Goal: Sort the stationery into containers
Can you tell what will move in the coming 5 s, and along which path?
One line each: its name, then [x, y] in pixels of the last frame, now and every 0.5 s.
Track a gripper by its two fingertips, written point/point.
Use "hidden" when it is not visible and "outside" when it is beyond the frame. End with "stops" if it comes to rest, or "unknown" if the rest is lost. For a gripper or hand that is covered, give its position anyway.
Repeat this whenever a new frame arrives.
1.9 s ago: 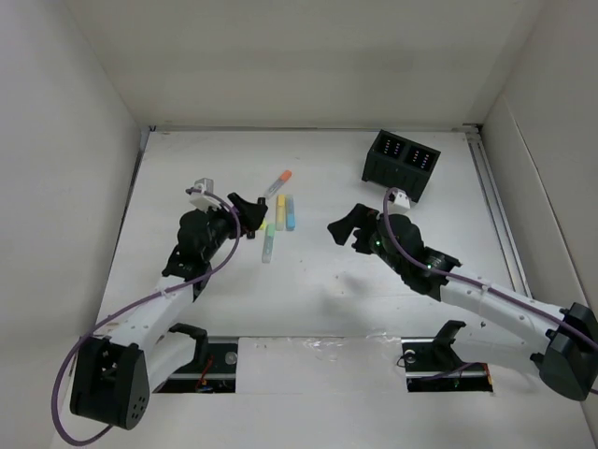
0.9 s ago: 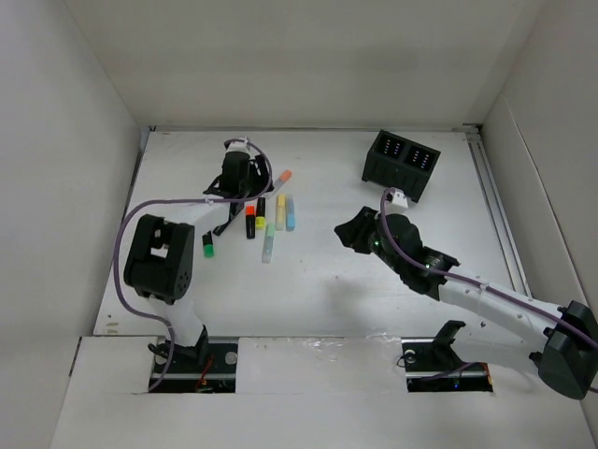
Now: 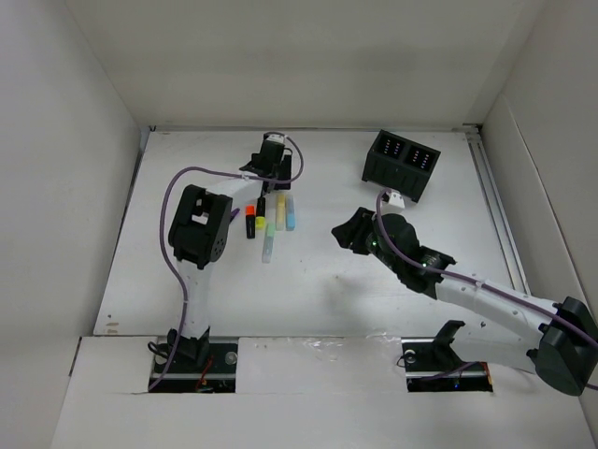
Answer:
pastel orange highlighter: hidden hidden [275, 158] [298, 209] [316, 214] [317, 213] [334, 193] [389, 137] [394, 142] [389, 151] [386, 152]
robot's left gripper: [264, 181]/[283, 182] [270, 182]/[275, 182] [271, 162]/[278, 162] [296, 209]/[301, 210] [316, 211]/[321, 213] [316, 212]/[321, 215] [308, 206]/[323, 213] [291, 204]/[308, 207] [280, 202]/[298, 203] [271, 204]/[289, 204] [275, 208]/[283, 207]
robot's right gripper: [333, 229]/[344, 232] [332, 229]/[344, 232] [326, 226]/[346, 230] [316, 202]/[338, 209] [313, 199]/[334, 207] [321, 199]/[324, 201] [340, 178]/[344, 180] [403, 123]/[406, 127] [414, 124]/[418, 128] [402, 125]/[416, 139] [401, 154]/[401, 154]

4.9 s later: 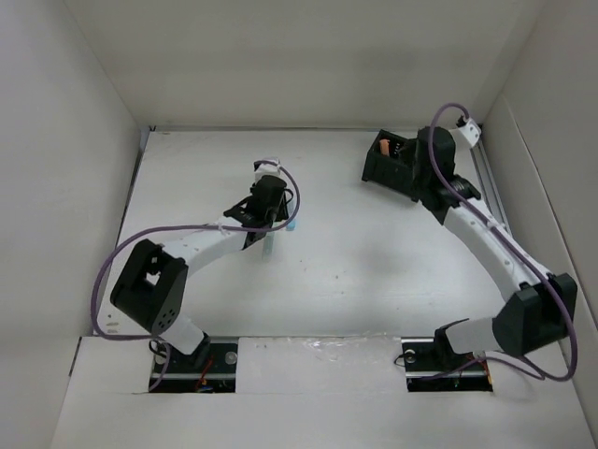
pastel yellow highlighter: hidden hidden hidden hidden [298, 197] [305, 201] [318, 204] [329, 195] [380, 150] [403, 136] [395, 149]
robot's left gripper: [274, 206]/[283, 206] [274, 212]/[286, 212] [273, 212]/[284, 212] [275, 214]/[282, 213] [279, 195]/[287, 195] [305, 211]/[312, 212] [314, 210]/[320, 212] [312, 209]/[324, 213] [296, 203]/[314, 206] [282, 208]/[301, 208] [278, 211]/[297, 211]
robot's right gripper: [408, 141]/[408, 141] [381, 177]/[385, 181] [379, 177]/[384, 181] [375, 177]/[384, 185] [351, 181]/[367, 192] [319, 198]/[336, 206] [315, 194]/[328, 201] [321, 189]/[324, 191] [401, 121]/[404, 125] [416, 130]/[420, 134] [406, 125]/[410, 129]

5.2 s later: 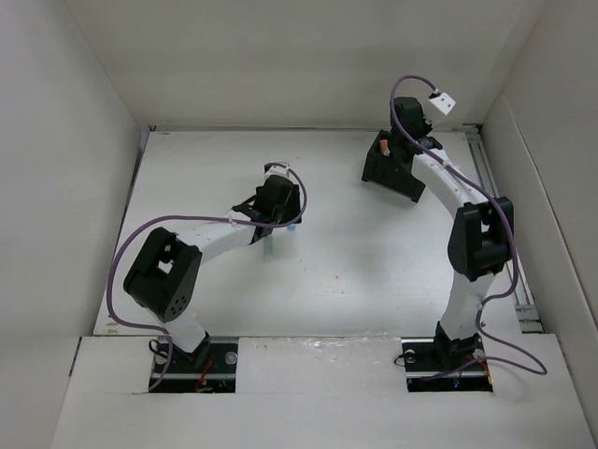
pastel blue highlighter: [292, 212] [292, 212] [292, 212] [292, 212] hidden hidden [319, 210] [322, 214] [332, 204] [383, 141] [404, 138]
robot's left gripper: [278, 213]/[297, 212] [278, 213]/[297, 213] [279, 215]/[296, 215] [282, 216]/[295, 216] [285, 218]/[298, 218] [290, 220]/[297, 221] [314, 213]/[320, 215] [320, 219]/[325, 221] [315, 217]/[334, 223] [309, 209]/[329, 214] [308, 209]/[328, 214]
robot's right gripper: [410, 126]/[414, 130] [409, 131]/[413, 135] [401, 121]/[417, 135] [384, 161]/[388, 164] [367, 181]/[374, 187] [355, 181]/[371, 192] [328, 195]/[345, 204] [322, 202]/[328, 205] [332, 192]/[336, 195] [414, 106]/[418, 112] [414, 129]/[418, 134]

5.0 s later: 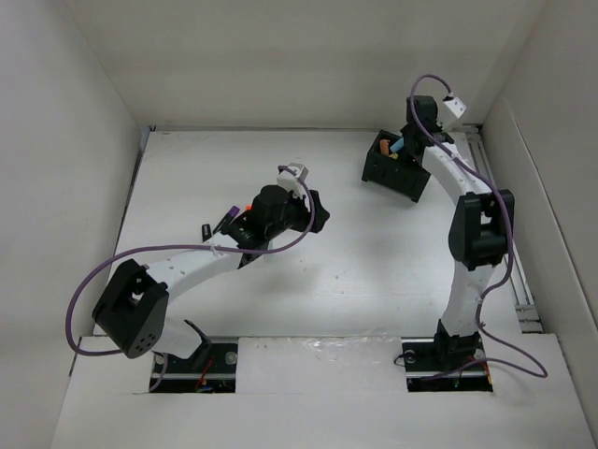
pastel green highlighter: [268, 243] [268, 243] [268, 243] [268, 243] [268, 243] [283, 239] [314, 223] [322, 220] [345, 175] [388, 128] hidden
robot's left gripper: [308, 209]/[328, 214] [304, 208]/[324, 212] [289, 209]/[302, 209] [263, 231]/[276, 229] [268, 242]/[277, 241] [283, 237]/[290, 237] [313, 221]/[319, 222] [316, 226]/[323, 228] [307, 219]/[323, 226] stops
robot's right gripper: [414, 129]/[418, 134] [399, 129]/[412, 142] [395, 170]/[395, 170] [365, 188]/[374, 194] [359, 196]/[367, 202] [341, 208]/[356, 218] [317, 214]/[333, 222] [314, 217]/[318, 218] [345, 164]/[349, 167] [406, 108]/[410, 113] [407, 127]/[411, 131]

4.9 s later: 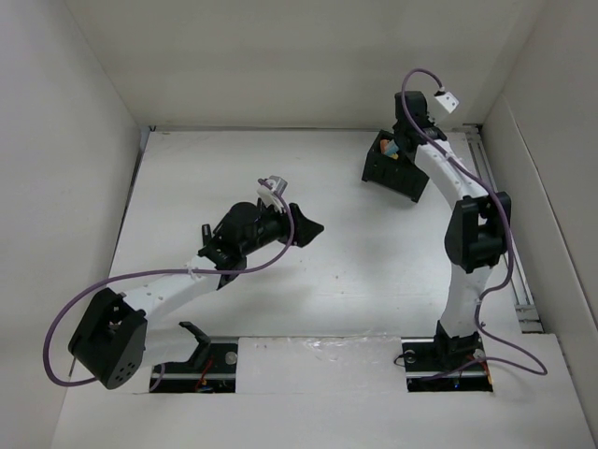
black marker with orange cap: hidden hidden hidden hidden hidden hidden hidden hidden hidden [327, 240] [391, 260]
robot's left gripper: [307, 220]/[322, 226] [300, 221]/[317, 226] [269, 214]/[289, 212] [246, 220]/[259, 216] [249, 222]/[262, 219] [246, 224]/[256, 221] [246, 226]/[250, 224] [246, 226]/[252, 225] [252, 224]/[256, 223] [297, 224]/[299, 225] [297, 224]/[299, 224]
robot's right gripper: [408, 126]/[412, 130] [383, 135]/[397, 147] [365, 161]/[365, 161] [356, 181]/[364, 187] [353, 194]/[363, 201] [351, 196]/[361, 203] [351, 195]/[361, 203] [350, 195]/[361, 203] [348, 195]/[362, 205] [326, 204]/[344, 215] [347, 223]/[353, 226]

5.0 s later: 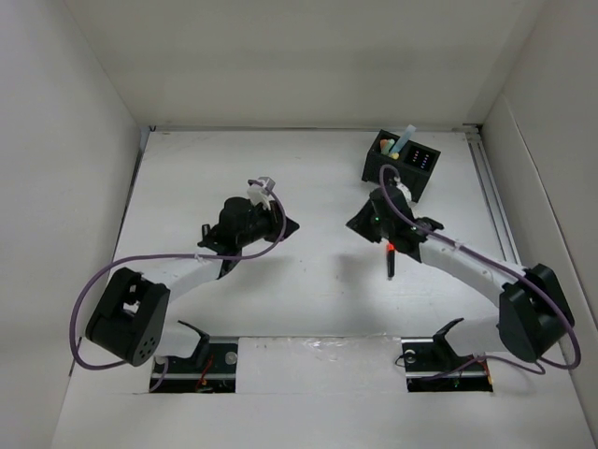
black marker with orange cap: [391, 260] [402, 260] [402, 260] hidden hidden hidden hidden [338, 217] [341, 224] [340, 227] [355, 201]
robot's left gripper: [297, 224]/[299, 224] [298, 224]/[301, 225] [358, 259]/[371, 267] [392, 267]/[412, 277] [401, 260]/[413, 264] [384, 257]/[397, 260] [359, 261]/[367, 264] [339, 230]/[347, 231] [333, 234]/[340, 236] [331, 235]/[339, 237] [318, 228]/[336, 231]
robot's right gripper: [348, 223]/[353, 227] [392, 237]/[402, 250] [411, 232]/[418, 243] [441, 176]/[450, 196] [426, 183]/[437, 201] [420, 184]/[431, 200] [411, 188]/[426, 209] [378, 206]/[392, 223] [331, 218]/[349, 232] [336, 217]/[340, 220] [355, 188]/[358, 191]

